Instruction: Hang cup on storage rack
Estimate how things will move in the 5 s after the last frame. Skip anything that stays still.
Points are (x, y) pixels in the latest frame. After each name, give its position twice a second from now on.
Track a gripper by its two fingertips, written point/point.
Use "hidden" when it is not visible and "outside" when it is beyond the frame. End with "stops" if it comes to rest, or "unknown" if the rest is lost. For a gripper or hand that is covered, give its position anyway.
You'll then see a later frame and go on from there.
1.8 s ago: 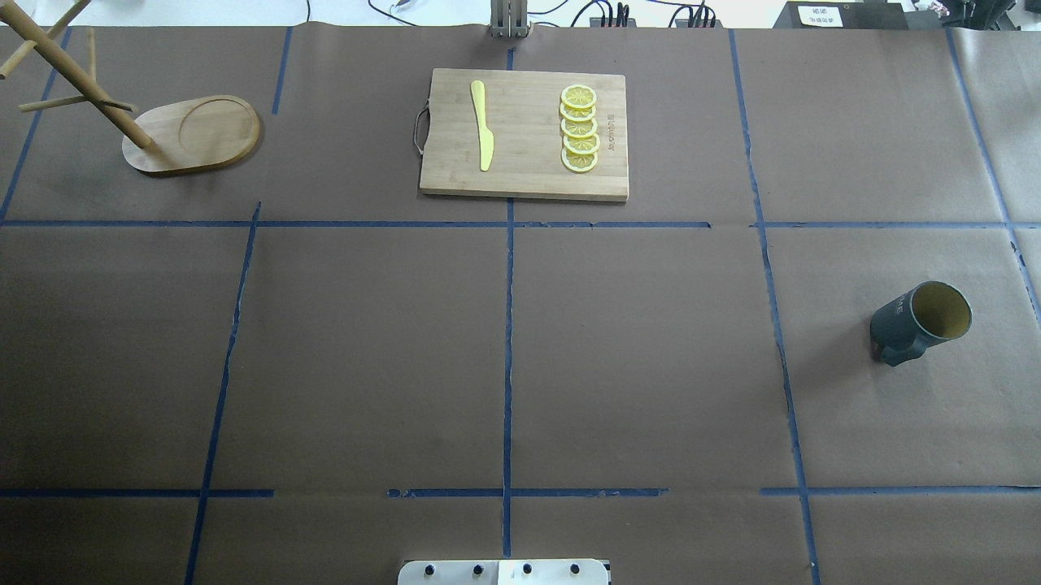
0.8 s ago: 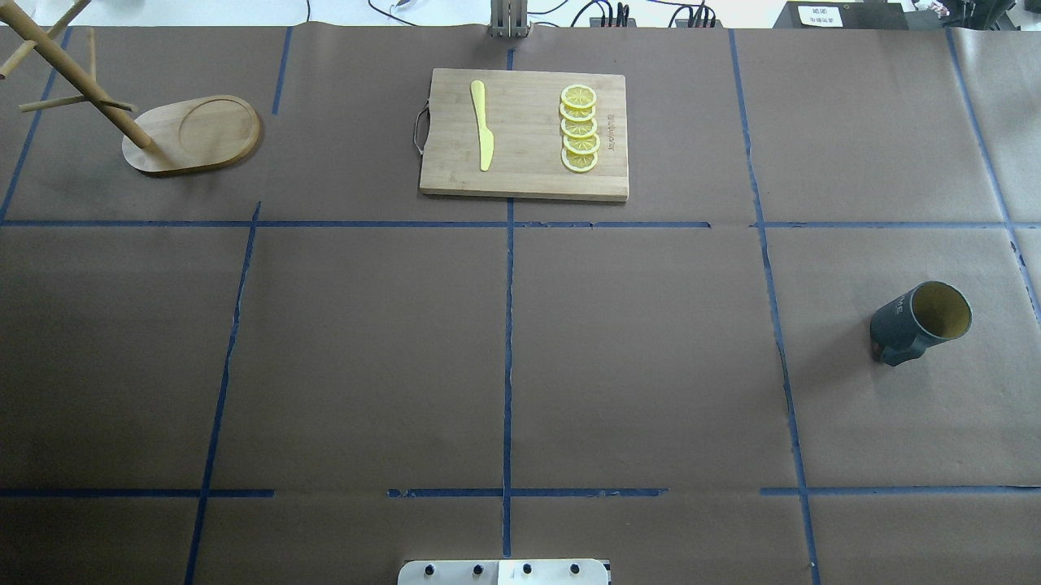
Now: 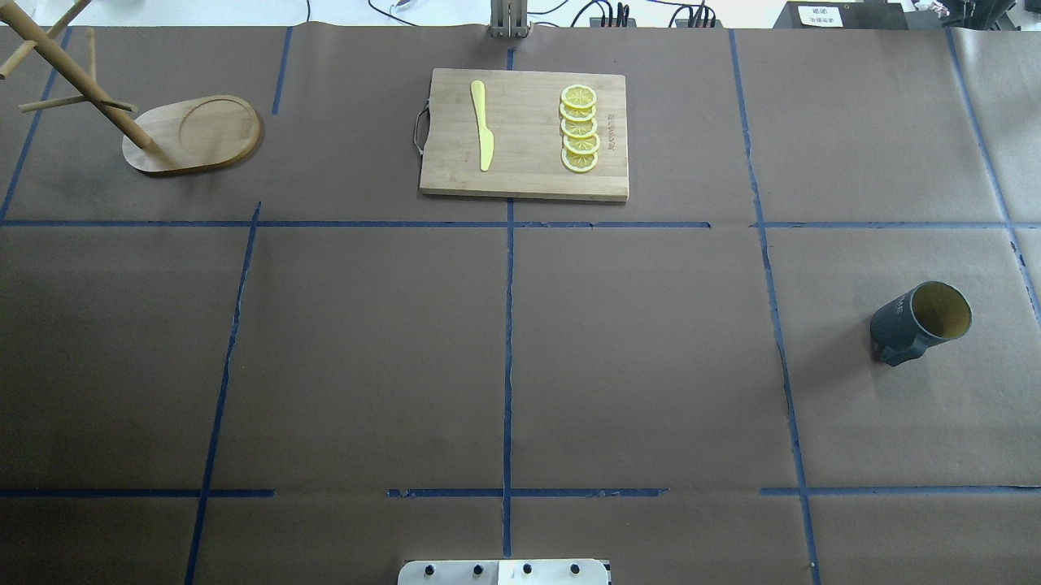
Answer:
dark teal cup: (919, 322) (919, 322) (919, 322) (919, 322) (919, 322) (919, 322) (922, 310) (918, 255) (749, 234) (575, 274) (518, 295)
robot's right gripper: outside outside (990, 281)/outside (961, 304)/(1022, 310) (941, 304)/(1000, 308) (932, 312)/(985, 316) (952, 311)/(956, 311) (955, 257)/(958, 258) (803, 231)/(806, 232) (601, 280)/(604, 282) (536, 316)/(539, 317)

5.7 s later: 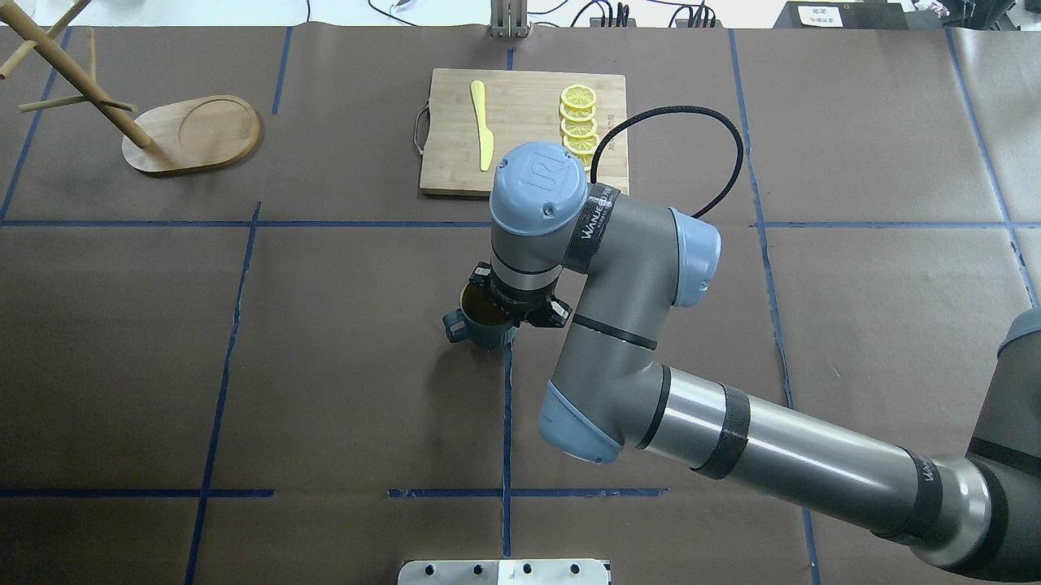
robot's left gripper: outside outside outside outside (148, 246)/(197, 281) (316, 254)/(358, 302) (398, 269)/(431, 314) (418, 311)/(447, 357) (432, 323)/(461, 368) (437, 321)/(468, 366) (450, 332)/(469, 356)
robot's right gripper: (516, 318)/(519, 319) (496, 307)/(528, 324) (475, 266)/(535, 299) (535, 189)/(596, 228) (658, 148)/(722, 180) (781, 131)/(848, 152) (829, 132)/(897, 147) (838, 130)/(906, 146) stops

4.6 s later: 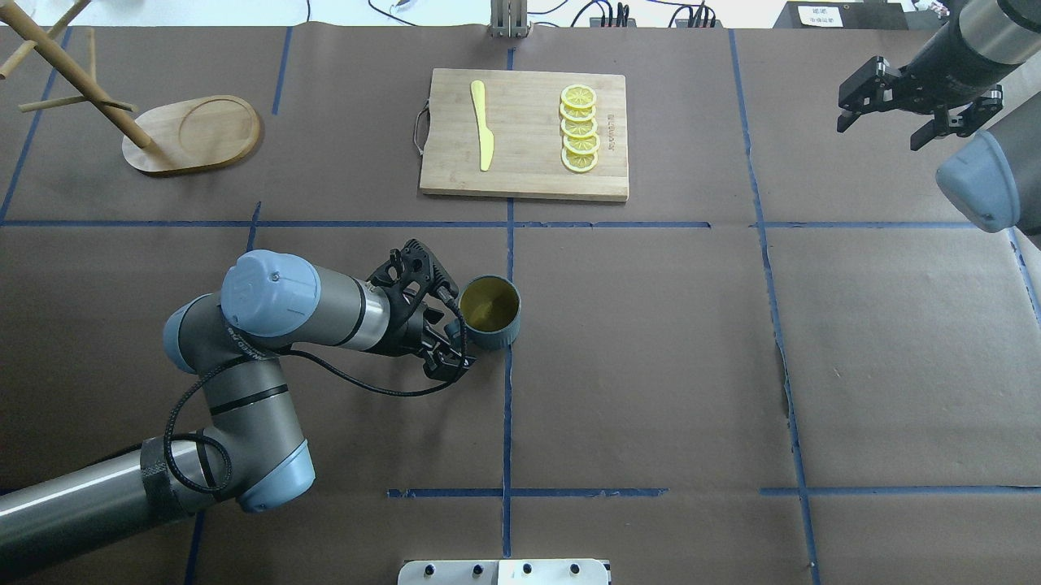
dark teal cup: (485, 314) (486, 309) (475, 256) (453, 189) (392, 106) (330, 46) (276, 14) (211, 0) hidden hidden hidden
robot's left gripper: (438, 321)/(469, 365) (454, 336)/(467, 352) (459, 312)/(468, 321) (433, 232)/(444, 237) (386, 152)/(398, 150) (344, 91)/(352, 82) (293, 44)/(294, 30) (216, 4)/outside outside outside outside
robot's right gripper: (841, 128)/(910, 144) (844, 125)/(912, 141) (865, 115)/(933, 133) (977, 123)/outside outside outside outside stops

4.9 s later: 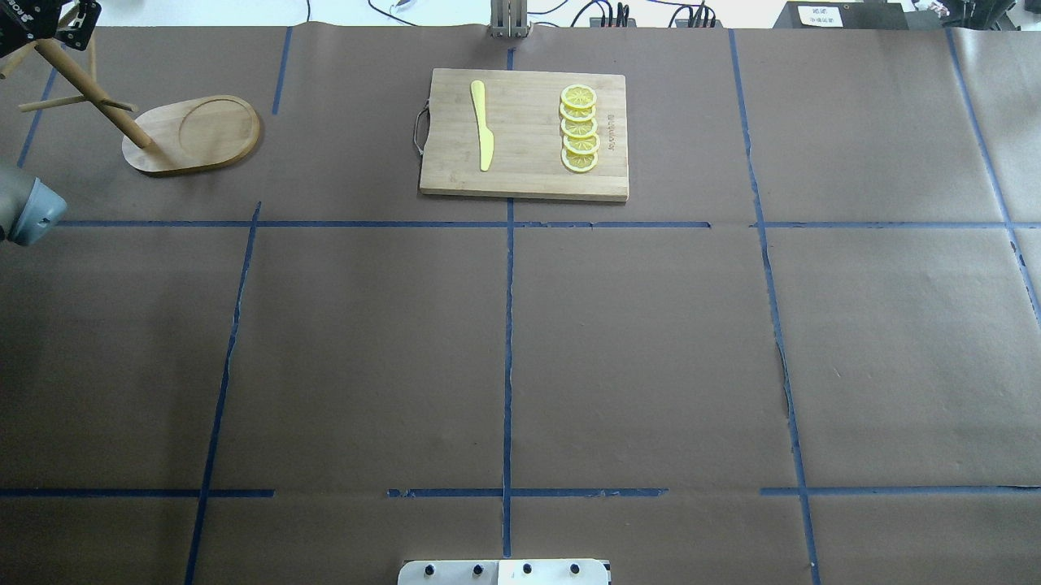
dark teal cup: hidden hidden hidden hidden hidden hidden hidden (104, 0) (101, 1) (104, 9) (110, 21)
robot's left gripper: outside outside outside outside outside outside outside outside (111, 3)/outside (115, 13)/outside (124, 30)/(113, 14)

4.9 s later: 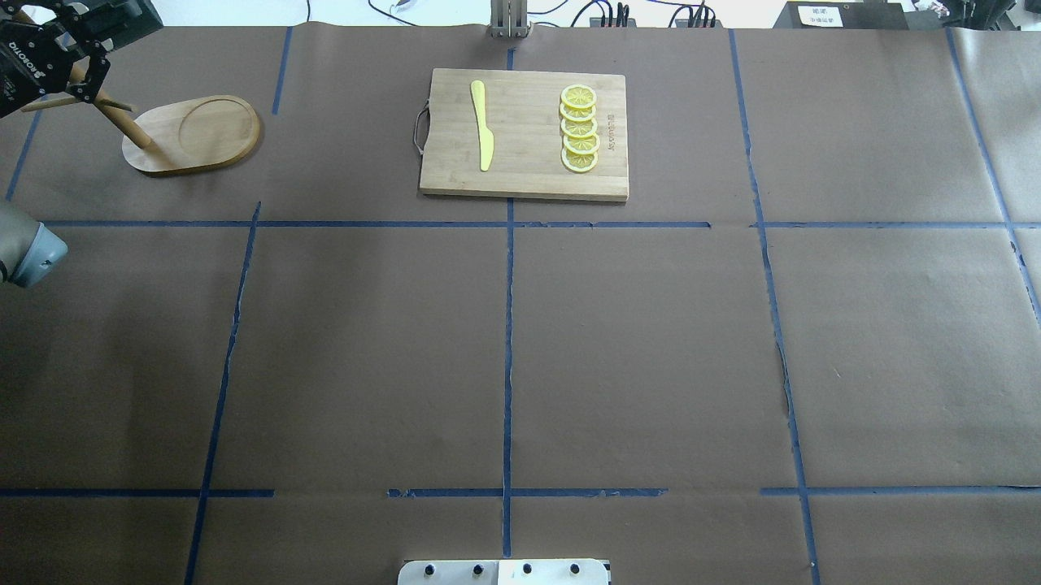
dark teal cup: (112, 18) (104, 28) (100, 28) stops
robot's left gripper: (125, 26)/(114, 10) (119, 40)/(107, 25) (116, 44)/(105, 28) (115, 45)/(104, 30) (115, 46)/(104, 30) (116, 50)/(96, 23) (110, 63)/outside (79, 63)/outside (4, 54)/outside outside outside

